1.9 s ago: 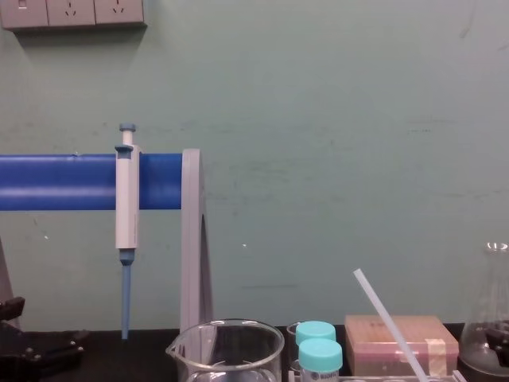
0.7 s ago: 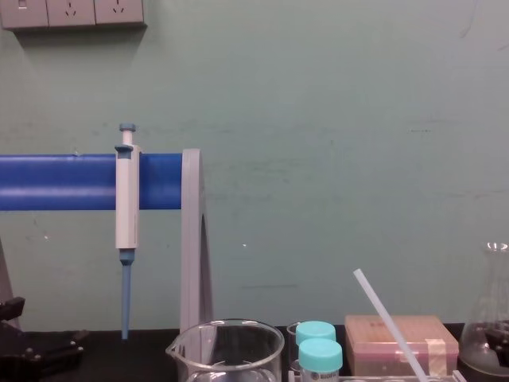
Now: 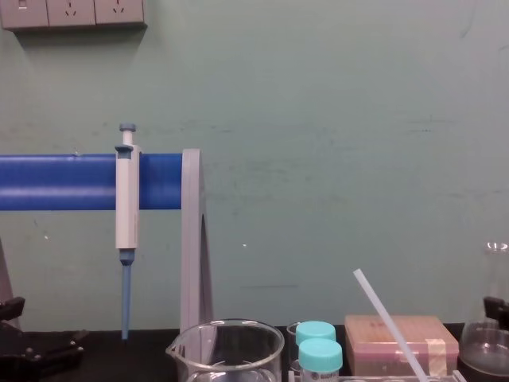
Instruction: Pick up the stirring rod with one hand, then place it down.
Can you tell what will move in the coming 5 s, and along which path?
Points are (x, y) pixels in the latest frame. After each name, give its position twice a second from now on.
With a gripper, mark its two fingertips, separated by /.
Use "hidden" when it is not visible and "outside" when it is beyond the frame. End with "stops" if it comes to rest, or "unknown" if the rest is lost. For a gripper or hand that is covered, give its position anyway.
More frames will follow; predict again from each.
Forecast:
translucent white stirring rod: (416, 367) (416, 367) (416, 367) (416, 367) (416, 367) (416, 367) (416, 366) (416, 365) (422, 343) (436, 271) (453, 181)
right black gripper: (487, 306)/(507, 279) (430, 303)/(474, 277) (396, 338)/(434, 305) (371, 339)/(408, 308) (361, 339)/(397, 309) (364, 335)/(394, 310) (375, 328)/(388, 315) (381, 324)/(387, 318) (392, 294)/(399, 287) (416, 217)/(424, 211) (441, 127)/(451, 123)

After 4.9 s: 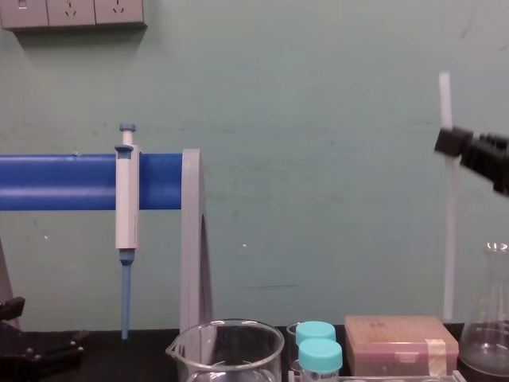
translucent white stirring rod: (451, 196) (450, 178) (447, 176) (447, 179) (445, 181) (443, 183) (443, 184) (444, 185) (444, 186) (445, 195) (452, 250)
right black gripper: (439, 141)/(449, 137) (439, 122)/(448, 118) (436, 121)/(446, 117) (435, 124)/(445, 120) (434, 126)/(443, 122) (431, 127)/(441, 123) (431, 129)/(440, 125) (432, 129)/(441, 125) (432, 130)/(441, 126) (432, 138)/(441, 135) (438, 195)/(448, 190)

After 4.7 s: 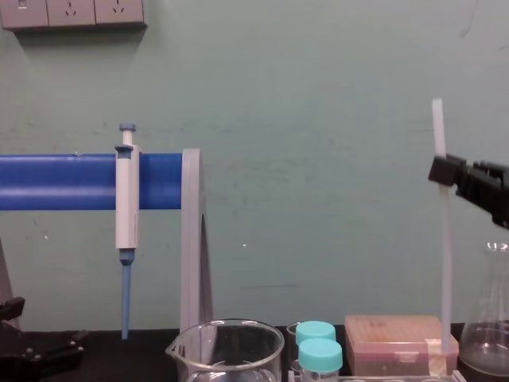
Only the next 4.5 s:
translucent white stirring rod: (446, 226) (456, 267) (449, 292) (443, 323) (440, 351) (437, 359) (428, 362) (419, 366) stops
right black gripper: (433, 169)/(442, 165) (442, 212)/(452, 207) (435, 237)/(444, 232) (427, 268)/(436, 262) (422, 295)/(431, 289) (420, 304)/(432, 294) (413, 308)/(435, 289) (406, 313)/(438, 284) (442, 312)/(474, 281) (481, 310)/(507, 280)

